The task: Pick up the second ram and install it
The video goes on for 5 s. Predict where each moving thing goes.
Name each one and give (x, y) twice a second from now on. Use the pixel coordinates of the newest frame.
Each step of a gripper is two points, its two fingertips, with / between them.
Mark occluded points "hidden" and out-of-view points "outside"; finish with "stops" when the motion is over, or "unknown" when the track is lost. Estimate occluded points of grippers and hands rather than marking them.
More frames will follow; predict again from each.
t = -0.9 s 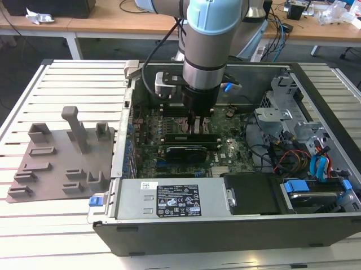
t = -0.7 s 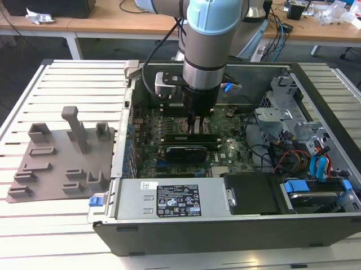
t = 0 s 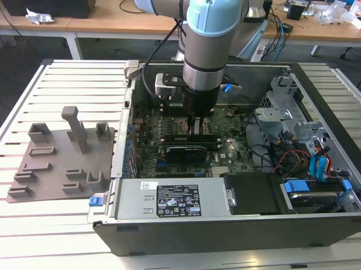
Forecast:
gripper: (191, 137)/(191, 138) (191, 138)/(191, 139) (191, 137)/(191, 140) (192, 128)/(192, 129) (192, 126)/(192, 126) (195, 126)/(195, 126) (208, 130)/(208, 130) (214, 133)/(214, 134) (214, 136)/(214, 136) (213, 134)/(213, 134) (200, 134)/(200, 134)

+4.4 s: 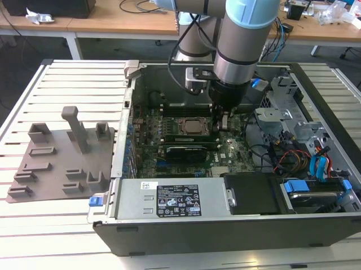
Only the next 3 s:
gripper: (214, 134)/(214, 134) (203, 134)/(203, 134) (186, 134)/(186, 134) (176, 135)/(176, 135) (177, 135)/(177, 135) (188, 132)/(188, 132) (192, 123)/(192, 123)

